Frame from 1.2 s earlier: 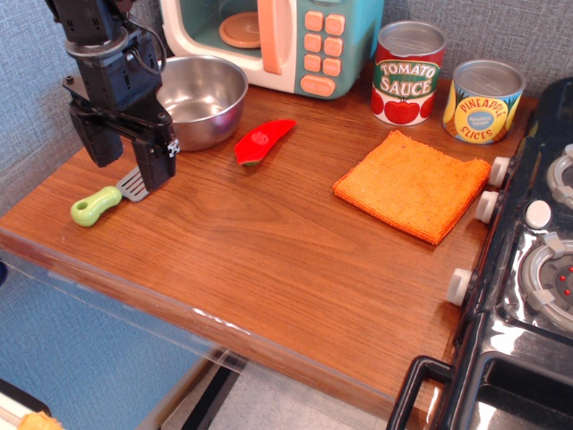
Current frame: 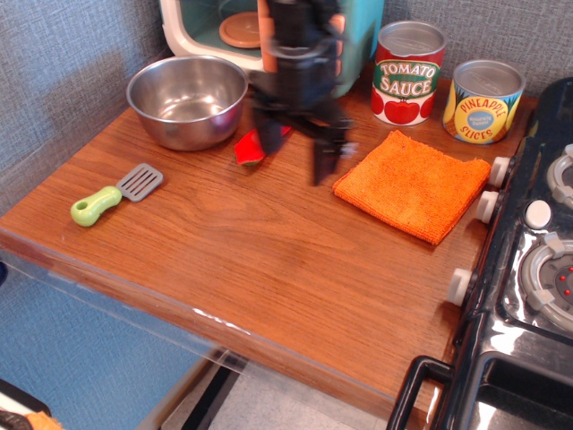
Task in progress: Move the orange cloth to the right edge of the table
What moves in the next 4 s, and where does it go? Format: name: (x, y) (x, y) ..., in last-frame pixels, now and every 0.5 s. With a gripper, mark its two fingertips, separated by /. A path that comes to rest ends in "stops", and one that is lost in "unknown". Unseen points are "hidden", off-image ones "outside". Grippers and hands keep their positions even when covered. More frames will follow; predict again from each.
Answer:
orange cloth: (412, 185) (410, 184) (407, 183) (389, 203) (359, 235) (329, 268) (319, 281) (314, 288) (310, 297)
black robot gripper: (270, 152)/(321, 183) (313, 162)/(362, 192) (355, 171)/(404, 201) (353, 194)/(404, 225) (322, 225)/(376, 259) (292, 257)/(348, 292) (276, 249)/(333, 287) (263, 231)/(320, 272) (253, 228)/(307, 270)

